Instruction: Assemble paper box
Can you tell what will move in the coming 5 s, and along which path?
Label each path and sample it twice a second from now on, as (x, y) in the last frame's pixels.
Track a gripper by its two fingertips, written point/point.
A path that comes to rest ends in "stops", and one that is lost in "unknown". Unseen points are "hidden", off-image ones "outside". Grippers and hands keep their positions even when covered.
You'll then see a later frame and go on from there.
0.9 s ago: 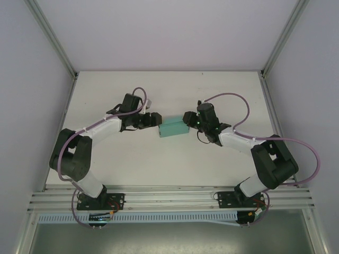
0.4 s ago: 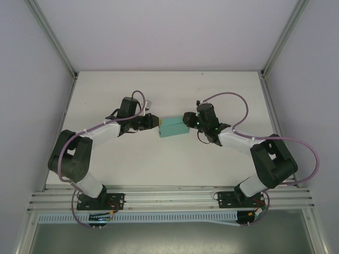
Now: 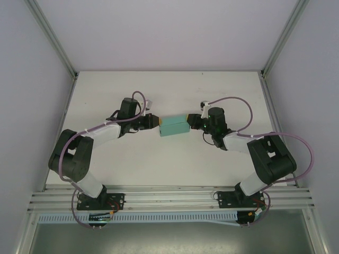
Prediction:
robot's left gripper: (159, 123)/(160, 122) (160, 121)/(160, 121) (161, 118)/(161, 118) (155, 118)/(164, 119) (144, 106)/(161, 107) (122, 111)/(140, 111) (121, 113)/(139, 113) (118, 114)/(137, 113) (117, 116)/(135, 115) (116, 113)/(134, 112) (95, 118)/(113, 115)
robot's right gripper: (189, 115)/(190, 115) (190, 117)/(191, 116) (192, 117)/(192, 117) (190, 115)/(194, 115) (178, 116)/(191, 107) (174, 127)/(175, 110) (177, 128)/(176, 117) (178, 119)/(178, 112) (178, 122)/(178, 109) (179, 131)/(181, 112) (222, 123)/(241, 120)

